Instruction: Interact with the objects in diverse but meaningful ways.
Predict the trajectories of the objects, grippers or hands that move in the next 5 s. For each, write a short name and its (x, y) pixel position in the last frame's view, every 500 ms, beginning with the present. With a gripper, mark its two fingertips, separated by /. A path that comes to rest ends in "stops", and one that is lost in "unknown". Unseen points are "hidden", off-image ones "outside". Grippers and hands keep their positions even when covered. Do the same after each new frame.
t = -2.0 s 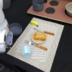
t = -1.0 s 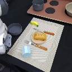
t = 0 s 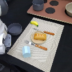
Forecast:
yellow butter box: (5, 46) (5, 40) (8, 33) (17, 26) (26, 20) (33, 15) (38, 14) (41, 15) (43, 17) (44, 19) (46, 21)
gripper: (6, 45)/(6, 41) (4, 41)/(5, 37) (8, 31)/(9, 28) (20, 23)/(19, 20) (29, 17)/(28, 15) (35, 13)/(34, 10) (40, 13)/(40, 10) (44, 14)/(44, 11) (45, 15)/(47, 13) (44, 19)/(46, 16) (47, 21)/(49, 18)

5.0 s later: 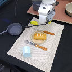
yellow butter box: (46, 21) (48, 22) (48, 24) (48, 25) stops
gripper: (47, 21)/(49, 18) (48, 22)/(51, 20) (47, 23)/(51, 20) (47, 23)/(53, 18) (45, 17)/(50, 12) (38, 17)/(44, 13) (35, 19)/(41, 15) (34, 21)/(40, 17) (34, 23)/(40, 19) (34, 24)/(40, 20) (34, 24)/(40, 20)

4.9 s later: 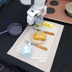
toy banana: (35, 23) (35, 23) (35, 23) (36, 21) (36, 16) (33, 19) (28, 25) (22, 31) (17, 38) (13, 43) (12, 46)
gripper: (34, 24)/(40, 20) (35, 24)/(39, 21) (37, 23)/(38, 22) (38, 21)/(39, 20) (38, 13)/(40, 12) (35, 17)/(37, 16) (30, 24)/(31, 22) (24, 30)/(25, 29) (18, 36)/(20, 34) (15, 41)/(16, 39) (14, 44)/(15, 42)

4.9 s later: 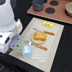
toy banana: (12, 45) (12, 48) (12, 48) (13, 48) stops
gripper: (14, 44)/(15, 42) (13, 46)/(15, 44) (13, 47)/(17, 43) (16, 47)/(22, 38) (25, 43)/(29, 33) (32, 40)/(35, 31) (36, 39)/(38, 30) (37, 39)/(39, 30) (39, 39)/(41, 30) (38, 40)/(40, 31) (37, 40)/(40, 32)

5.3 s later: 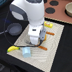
toy bread loaf: (40, 37) (40, 37) (41, 37) (43, 35) (43, 29) (41, 24) (35, 22) (32, 20) (30, 20) (29, 20) (29, 21)
gripper: (38, 40)/(40, 32) (38, 39)/(41, 33) (39, 38)/(41, 33) (41, 36)/(43, 31) (42, 27)/(45, 22) (39, 24)/(41, 19) (34, 22)/(36, 18) (31, 21)/(33, 17) (29, 20)/(30, 16) (28, 20)/(29, 17) (28, 21)/(30, 16)

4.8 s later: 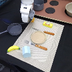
toy bread loaf: (29, 20) (29, 22) (29, 22) stops
gripper: (28, 20)/(30, 16) (28, 21)/(30, 15) (32, 14)/(33, 8) (34, 4)/outside (35, 1)/outside (34, 1)/outside (32, 0)/outside (31, 1)/outside (29, 1)/outside (28, 1)/outside (28, 1)/outside

